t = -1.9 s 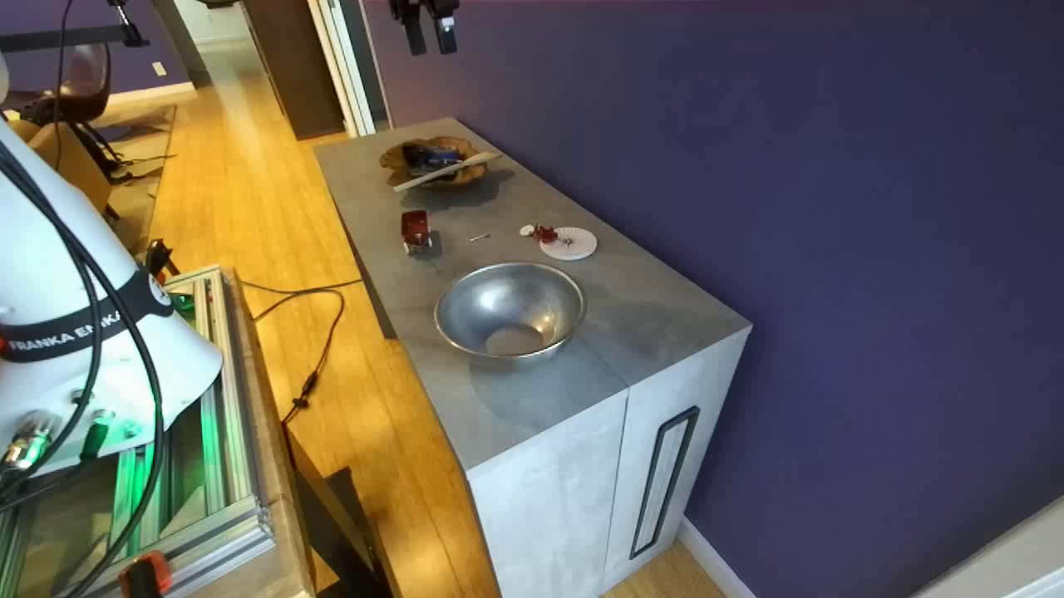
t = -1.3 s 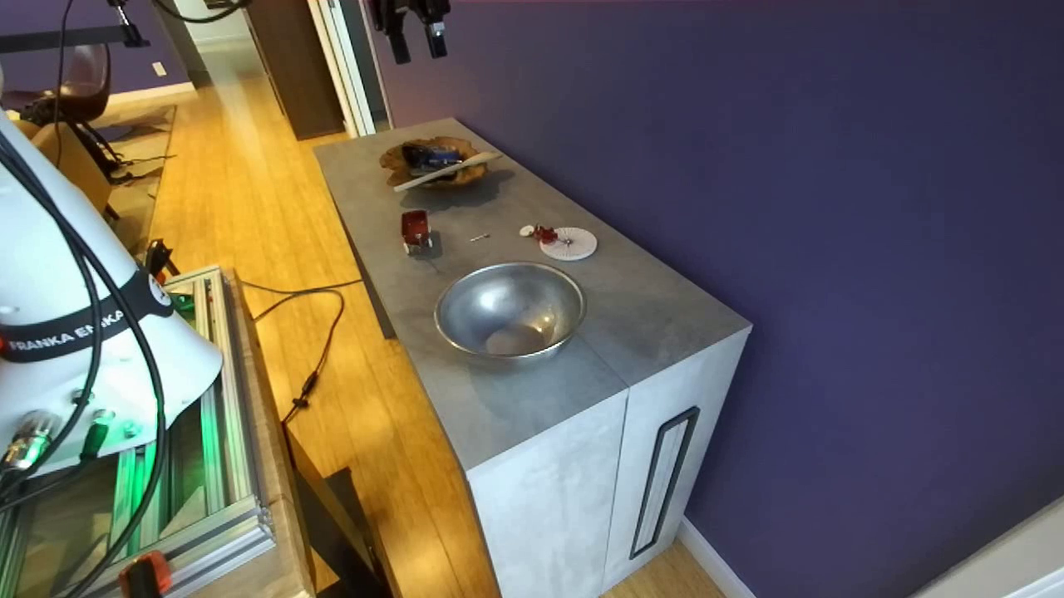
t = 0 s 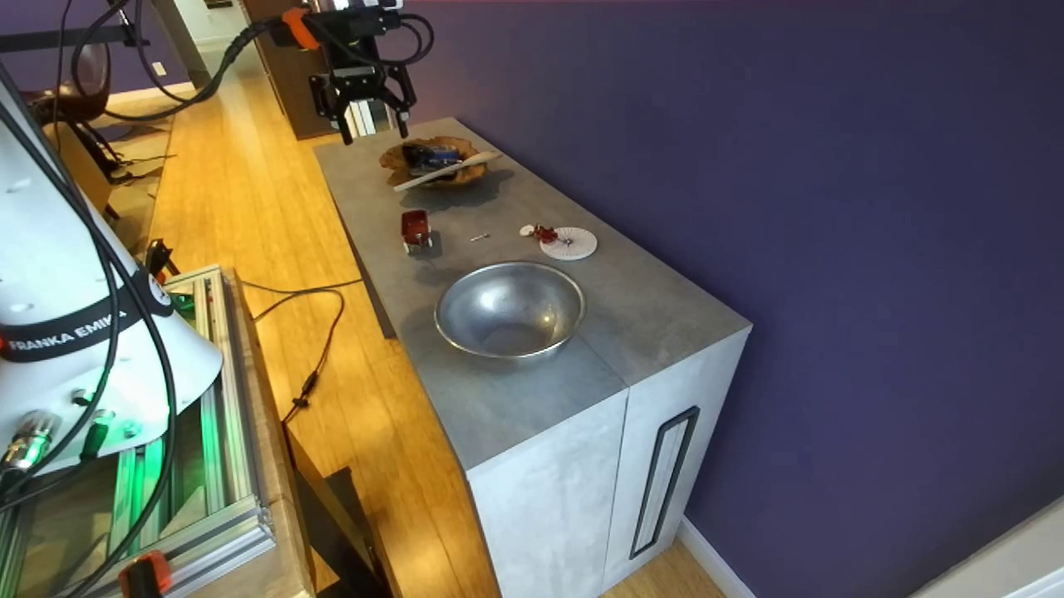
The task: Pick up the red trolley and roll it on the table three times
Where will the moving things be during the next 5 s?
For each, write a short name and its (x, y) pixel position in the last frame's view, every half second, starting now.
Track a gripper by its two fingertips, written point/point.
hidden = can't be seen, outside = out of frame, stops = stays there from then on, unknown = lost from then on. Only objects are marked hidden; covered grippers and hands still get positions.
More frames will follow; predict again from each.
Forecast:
red toy trolley: (416, 231) (416, 231) (416, 231) (416, 231) (416, 231) (416, 231) (418, 229) (420, 228) (406, 210) (398, 212) (405, 220)
gripper: (404, 137)/(354, 143) (393, 172)/(343, 178) (397, 186)/(346, 190) (417, 206)/(368, 209) (428, 211)/(381, 217) (435, 212)/(390, 220) (438, 219)/(398, 226) (433, 224)/(408, 229) (421, 207)/(395, 212) (409, 207)/(384, 214) (417, 217)/(392, 223)

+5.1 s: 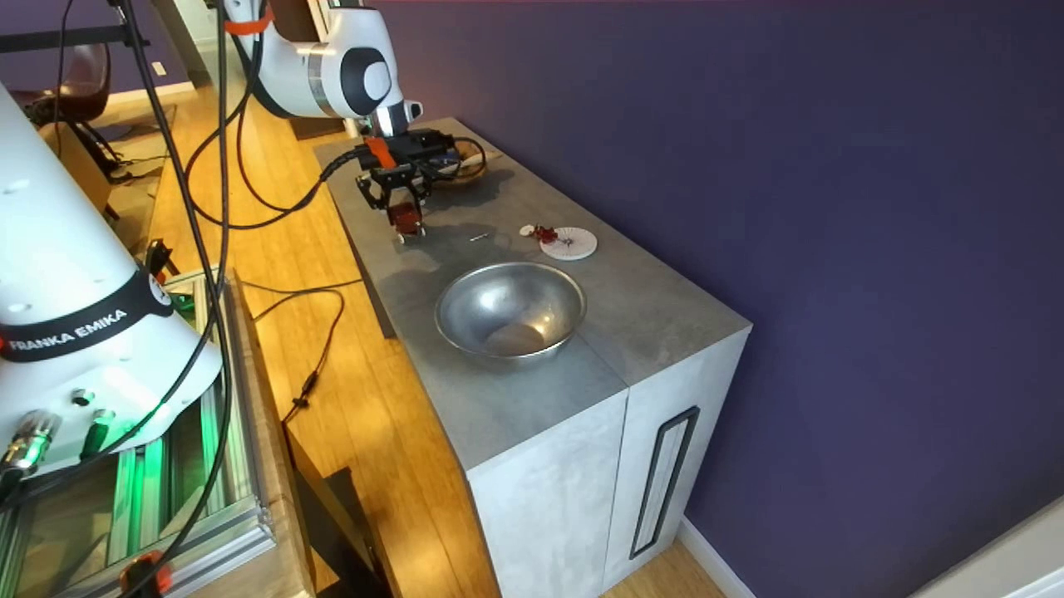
red toy trolley: (406, 221) (421, 226) (427, 238) (428, 236) (422, 227) (411, 219) (403, 213) (409, 219) (414, 225) (422, 231) (433, 238)
gripper: (418, 216)/(394, 223) (432, 221)/(408, 228) (443, 247)/(417, 253) (444, 243)/(418, 250) (435, 228)/(408, 236) (408, 215)/(382, 222) (419, 221)/(394, 227) (429, 232)/(404, 238) (436, 224)/(398, 234) (434, 229)/(410, 236) (447, 239)/(422, 246)

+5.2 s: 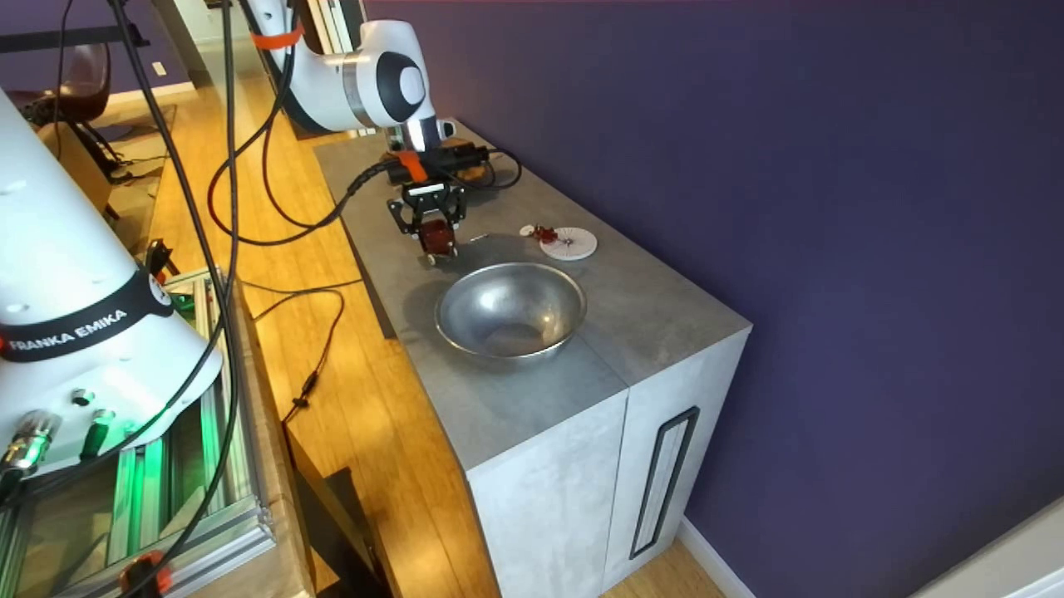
red toy trolley: (437, 241) (444, 248) (434, 245) (418, 235) (414, 232) (416, 235) (423, 239) (431, 243) stops
gripper: (452, 242)/(427, 249) (459, 250)/(426, 258) (446, 234)/(412, 243) (426, 221)/(400, 230) (412, 207)/(387, 216) (420, 217)/(395, 225) (430, 224)/(405, 231) (441, 230)/(415, 237) (452, 222)/(408, 234) (443, 183)/(395, 193) (420, 144)/(374, 145)

